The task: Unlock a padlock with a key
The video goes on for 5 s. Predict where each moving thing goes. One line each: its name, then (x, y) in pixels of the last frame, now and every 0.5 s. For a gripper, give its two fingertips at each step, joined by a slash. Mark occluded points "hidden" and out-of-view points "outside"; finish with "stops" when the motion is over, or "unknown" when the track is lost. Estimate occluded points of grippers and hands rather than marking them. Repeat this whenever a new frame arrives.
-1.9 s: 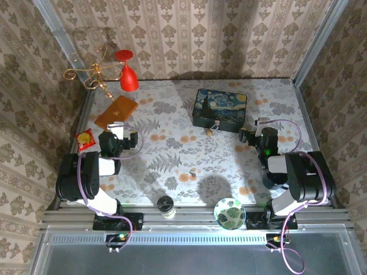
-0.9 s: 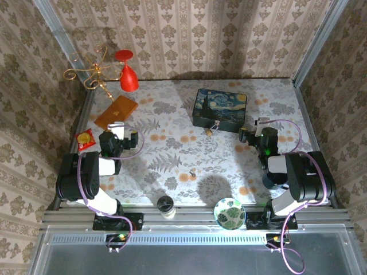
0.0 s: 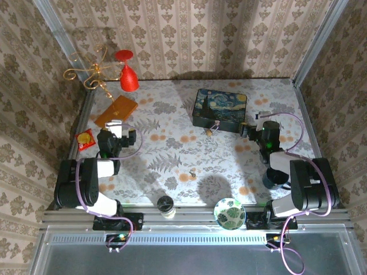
left gripper: (132, 129)/(106, 128) (132, 124)/(106, 123) (137, 124)/(112, 123) (138, 128)/(113, 126) (138, 130)/(113, 128) stops
right gripper: (243, 124)/(268, 123) (248, 120)/(274, 120) (211, 145)/(232, 143) (190, 167)/(205, 165) (185, 177)/(198, 175) (187, 180)/(198, 177) (189, 180)/(199, 178) (190, 177)/(199, 176) (191, 176)/(198, 175) (191, 177)/(196, 176) (192, 179)/(195, 178)

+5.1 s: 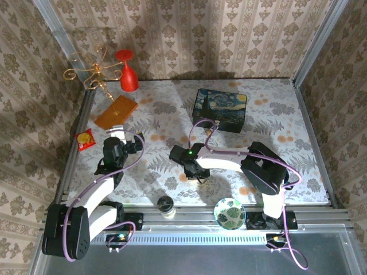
left gripper: (140, 132)/(115, 129) (140, 132)/(115, 129) (140, 132)/(115, 129) (140, 132)/(115, 129) (152, 135)/(128, 127) (175, 144)/(159, 129) (183, 148)/(174, 131) (184, 144)/(179, 130) (186, 138)/(183, 130) stops
right gripper: (192, 179)/(194, 178) (192, 179)/(194, 178) (192, 176)/(194, 175) (193, 172)/(194, 172) (192, 156)/(194, 155) (193, 143)/(194, 142) (194, 135)/(195, 133) (189, 131)/(190, 130) (188, 129)/(188, 128) (186, 129)/(187, 127) (185, 130)/(185, 128)

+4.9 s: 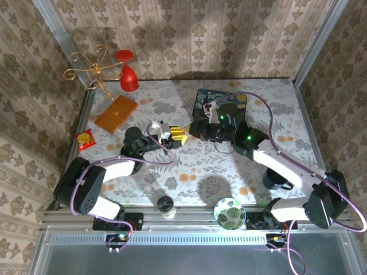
small metal key: (184, 131) (185, 132) (180, 132) (177, 144) (176, 149) (176, 149) (176, 149) (177, 149) (176, 150) (177, 150) (183, 146)
left gripper: (187, 136)/(185, 132) (187, 134)/(186, 132) (180, 134)/(179, 131) (176, 145)/(175, 143) (175, 149)/(174, 147) (175, 150)/(174, 147) (175, 150)/(174, 147) (175, 150)/(175, 147) (175, 150)/(174, 148) (175, 150)/(174, 148) (172, 150)/(172, 144)
right gripper: (185, 130)/(185, 128) (185, 131)/(186, 129) (196, 131)/(199, 124) (186, 135)/(188, 129) (182, 142)/(182, 134) (181, 145)/(181, 137) (180, 146)/(181, 138) (180, 147)/(180, 139) (179, 148)/(180, 142) (179, 148)/(179, 145) (184, 145)/(184, 143)

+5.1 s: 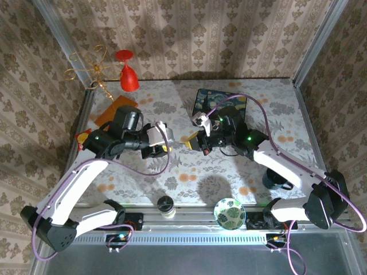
small metal key: (185, 144) (192, 132) (190, 120) (187, 117) (187, 117) (187, 116) (187, 116) (187, 116) (186, 119) stops
left gripper: (171, 150)/(171, 143) (175, 124)/(162, 111) (180, 115)/(169, 106) (183, 111)/(181, 108) (185, 112)/(183, 109) (186, 111)/(185, 109) (187, 111)/(185, 109) (186, 112)/(185, 110) (185, 116)/(184, 114) (186, 118)/(185, 116) (186, 119)/(185, 117)
right gripper: (186, 144)/(186, 143) (193, 132)/(193, 130) (192, 120)/(192, 118) (189, 117)/(189, 116) (189, 117)/(189, 116) (189, 117)/(189, 115) (188, 116)/(189, 114) (189, 115)/(190, 112) (190, 116)/(193, 112) (185, 117)/(189, 112) (186, 119)/(190, 114)

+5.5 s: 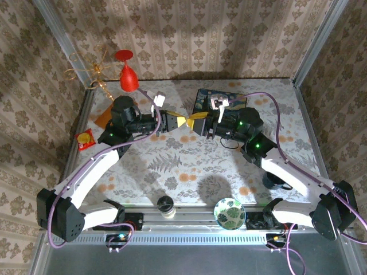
small metal key: (187, 121) (187, 121) (187, 121) (188, 120) (188, 120) (190, 121) (204, 123) (234, 125) hidden hidden hidden
left gripper: (186, 119)/(185, 117) (186, 119)/(185, 117) (186, 119)/(185, 117) (186, 117)/(186, 116) (186, 117)/(186, 115) (186, 116)/(181, 110) (192, 120)/(184, 111) (207, 132)/(197, 122) (215, 139)/(208, 128) (218, 141)/(213, 129) (217, 140)/(211, 129)
right gripper: (186, 121)/(190, 116) (186, 121)/(189, 117) (186, 121)/(189, 117) (187, 121)/(188, 119) (188, 121)/(188, 119) (191, 121)/(191, 119) (205, 123)/(205, 121) (235, 128)/(236, 126) (244, 141)/(246, 140) stops

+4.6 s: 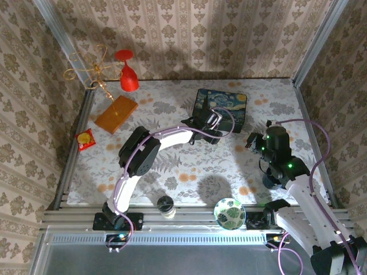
Starry Night tin box: (220, 110) (220, 109) (220, 109) (219, 109) (216, 110) (210, 113) (214, 117) (216, 114) (215, 109) stops
left gripper: (219, 141)/(213, 129) (217, 139)/(211, 129) (218, 140)/(213, 131) (216, 139)/(213, 133) (212, 137)/(210, 134) (204, 136)/(202, 133) (213, 143)/(211, 140) (217, 140)/(215, 137) (218, 136)/(217, 133) stops
right gripper: (247, 144)/(248, 143) (247, 143)/(248, 141) (246, 142)/(248, 141) (247, 142)/(248, 140) (243, 142)/(245, 140) (234, 142)/(235, 140) (236, 144)/(237, 142) (235, 150)/(236, 148) (224, 148)/(225, 146) (223, 144)/(223, 142) (222, 141)/(223, 140)

